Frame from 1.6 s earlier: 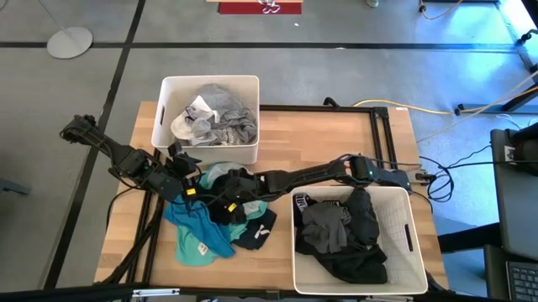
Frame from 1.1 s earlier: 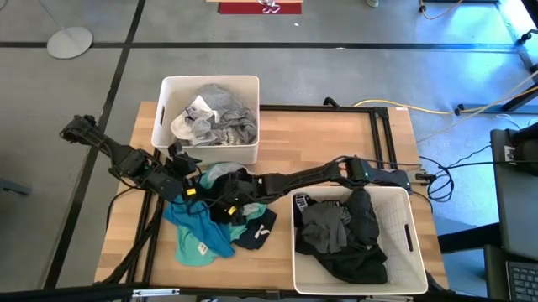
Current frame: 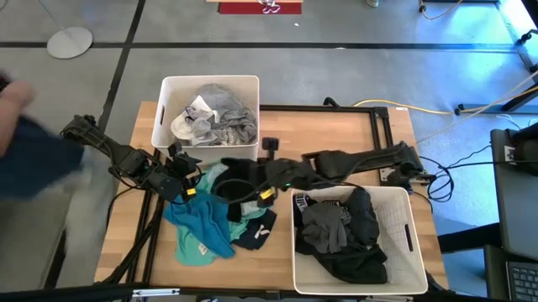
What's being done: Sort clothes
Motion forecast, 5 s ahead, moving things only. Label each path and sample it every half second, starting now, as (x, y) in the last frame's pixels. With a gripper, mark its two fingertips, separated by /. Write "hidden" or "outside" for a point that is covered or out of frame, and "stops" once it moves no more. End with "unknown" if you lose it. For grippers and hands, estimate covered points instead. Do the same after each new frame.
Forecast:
black garment with drawstrings: (242, 180) (274, 190) (306, 200) (338, 210) (339, 215) (340, 220) stops
robot's right gripper: (244, 167)/(244, 166) (270, 161)/(270, 160) (316, 174)/(316, 173) (339, 195)/(339, 194) (332, 203)/(332, 202) (326, 215)/(329, 210) (328, 223)/(335, 214) (297, 174)/(304, 161) (255, 173)/(259, 160) (233, 181)/(236, 169) (231, 188)/(234, 177)

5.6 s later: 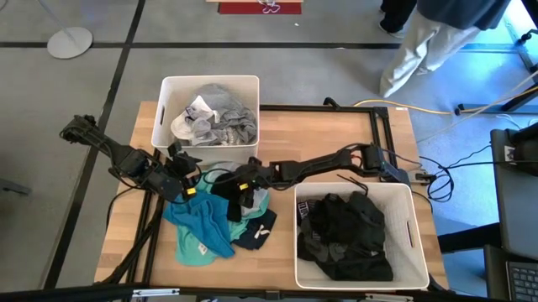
small black garment: (231, 193) (234, 191) (233, 184) (240, 175) (272, 177) (295, 190) (314, 206) (329, 219) stops
robot's right gripper: (233, 190)/(236, 180) (236, 193)/(237, 187) (232, 179)/(233, 176) (242, 168)/(242, 165) (278, 167)/(278, 165) (320, 194)/(320, 191) (333, 211)/(334, 209) (334, 214)/(337, 210) (340, 216)/(345, 209) (298, 192)/(301, 181) (255, 202)/(256, 188)

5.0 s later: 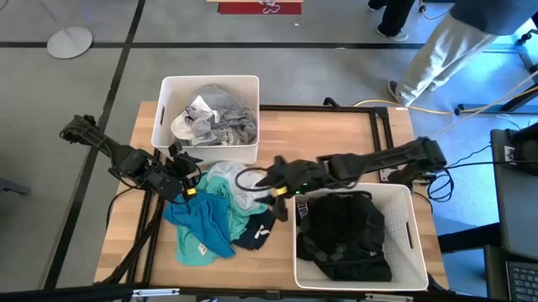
navy garment with white logo: (253, 228) (253, 228) (253, 228) (253, 228) (253, 228) (253, 228) (253, 229) (253, 229) (252, 221) (251, 213) (252, 201)
light grey garment: (240, 184) (240, 184) (240, 184) (240, 184) (240, 184) (240, 183) (241, 182) (242, 181) (240, 177) (237, 174) (237, 172)
robot's right gripper: (255, 202)/(256, 188) (249, 222)/(249, 203) (253, 233)/(250, 216) (254, 236)/(249, 222) (240, 207)/(241, 192) (237, 228)/(237, 214) (250, 247)/(245, 233) (258, 235)/(254, 221) (254, 225)/(253, 222) (250, 215)/(250, 214) (246, 190)/(246, 189)

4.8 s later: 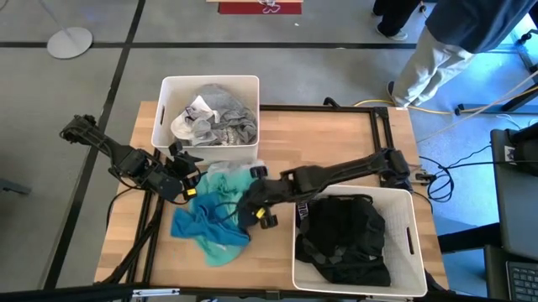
navy garment with white logo: (250, 208) (255, 189) (277, 164) (311, 177) (325, 200) (324, 209) (325, 211) (330, 207) stops
mint green garment: (224, 212) (228, 212) (233, 212) stops
robot's left gripper: (204, 161)/(207, 171) (204, 161)/(207, 171) (204, 161)/(207, 172) (204, 161)/(208, 172) (204, 161)/(208, 172) (204, 161)/(208, 172) (204, 161)/(208, 172) (204, 161)/(208, 172) (204, 161)/(207, 172) (210, 174)/(211, 186) (211, 204)/(208, 215)
robot's right gripper: (247, 201)/(247, 200) (249, 174)/(249, 173) (281, 149)/(281, 148) (334, 157)/(335, 156) (345, 190)/(345, 189) (338, 208)/(338, 207) (334, 213)/(340, 207) (337, 208)/(345, 200) (302, 164)/(310, 152) (266, 179)/(272, 167) (255, 181)/(260, 168)

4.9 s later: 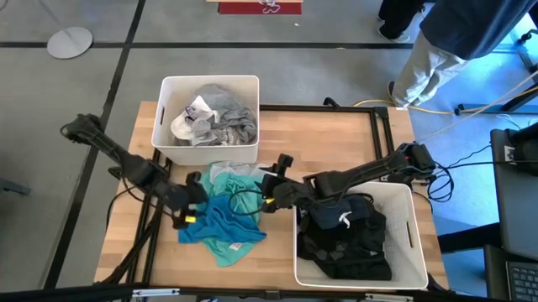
bright blue garment: (219, 222) (219, 222) (219, 222) (219, 222) (219, 227) (219, 232) (223, 218) (223, 196) (214, 205) (208, 220) (207, 217)
mint green garment: (235, 212) (235, 212) (235, 212) (234, 214) (234, 220) (233, 227) (233, 220) (231, 203) (228, 204) (225, 213) (224, 216)
light grey garment: (244, 174) (244, 174) (244, 174) (244, 174) (243, 176) (240, 180) (234, 176) hidden (219, 174) stops
robot's left gripper: (209, 201)/(207, 213) (218, 201)/(217, 212) (225, 195)/(224, 206) (225, 195)/(224, 205) (225, 206)/(225, 207) (224, 211)/(224, 212) (222, 201)/(222, 201) (215, 169)/(215, 170) (210, 177)/(210, 177) (200, 200)/(200, 201) (200, 200)/(200, 201)
robot's right gripper: (255, 180)/(260, 168) (254, 181)/(259, 168) (255, 182)/(260, 169) (254, 182)/(260, 169) (254, 182)/(259, 169) (254, 182)/(259, 169) (254, 182)/(259, 169) (254, 182)/(260, 170) (245, 197)/(248, 184) (239, 202)/(240, 189) (243, 200)/(243, 186)

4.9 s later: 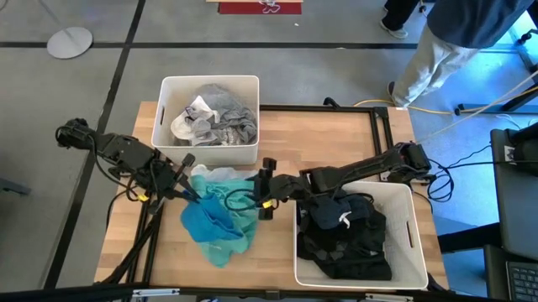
bright blue garment: (208, 220) (203, 201) (198, 181) (191, 154) (181, 115) (194, 109) (222, 102) (227, 110) (229, 113) (223, 118) (204, 148)
robot's left gripper: (200, 200)/(200, 201) (201, 200)/(201, 201) (200, 197)/(199, 198) (171, 141)/(171, 142) (161, 97)/(161, 98) (179, 83)/(179, 83) (220, 81)/(221, 81) (230, 89)/(230, 90) (234, 94)/(235, 95) (228, 85)/(228, 85) (184, 140)/(184, 141)
robot's right gripper: (244, 195)/(246, 182) (231, 206)/(231, 193) (231, 199)/(231, 198) stops

